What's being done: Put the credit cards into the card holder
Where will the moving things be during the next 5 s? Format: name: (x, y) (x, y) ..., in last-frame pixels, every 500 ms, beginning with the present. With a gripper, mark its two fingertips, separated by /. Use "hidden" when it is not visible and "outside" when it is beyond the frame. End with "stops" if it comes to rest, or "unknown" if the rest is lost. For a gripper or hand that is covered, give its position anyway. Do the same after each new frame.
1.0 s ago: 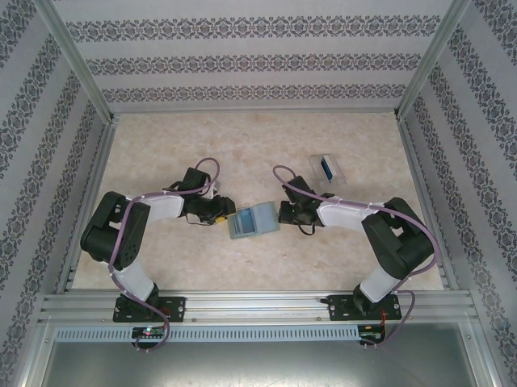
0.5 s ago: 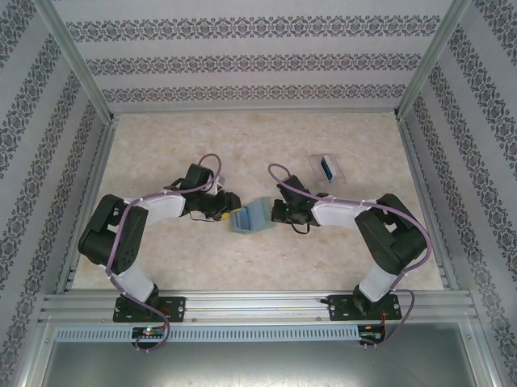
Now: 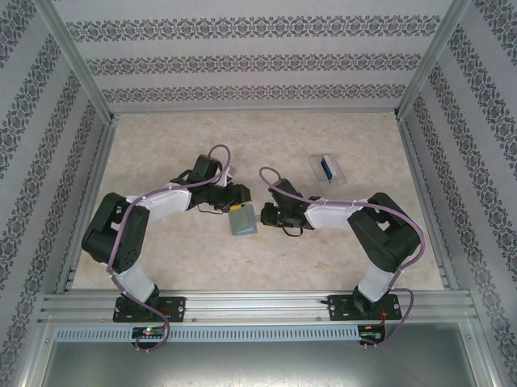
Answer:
robot's left gripper: (244, 204)/(252, 200) (244, 208)/(252, 204) (244, 209)/(252, 205) (244, 210)/(252, 205) (244, 210)/(252, 205) (244, 210)/(252, 205) (237, 207)/(245, 201) (220, 219)/(227, 214) (221, 223)/(228, 219) (226, 223)/(231, 220) (227, 223)/(230, 221)
robot's right gripper: (264, 218)/(267, 218) (264, 217)/(273, 218) (258, 210)/(267, 211) (261, 213)/(266, 214) (260, 211)/(261, 211) (253, 212)/(254, 212) (248, 212)/(249, 212) (247, 215)/(248, 215) (242, 214)/(243, 214) (241, 220)/(241, 220) (240, 219)/(241, 219)

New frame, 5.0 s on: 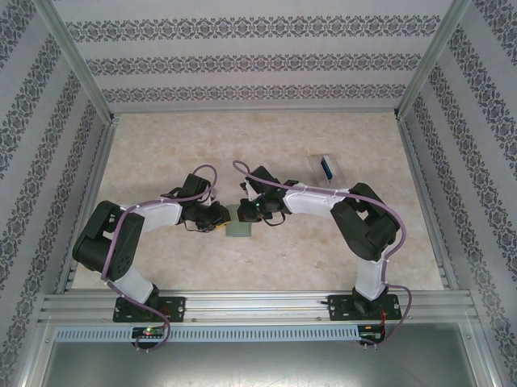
robot's left gripper: (227, 223)/(230, 221) (228, 222)/(231, 220) (228, 222)/(231, 220) (228, 222)/(231, 220) (228, 222)/(232, 220) (228, 222)/(232, 220) (227, 222)/(233, 219) (203, 195)/(218, 188) (170, 190)/(199, 197) (163, 184)/(190, 189) (155, 182)/(182, 183)
robot's right gripper: (240, 219)/(241, 219) (242, 215)/(242, 215) (243, 214)/(244, 214) (242, 215)/(243, 215) (241, 216)/(242, 216) (240, 216)/(240, 216) (237, 216)/(243, 216) (266, 178)/(287, 177) (321, 195)/(353, 190) (345, 196)/(374, 198) (338, 181)/(366, 183)

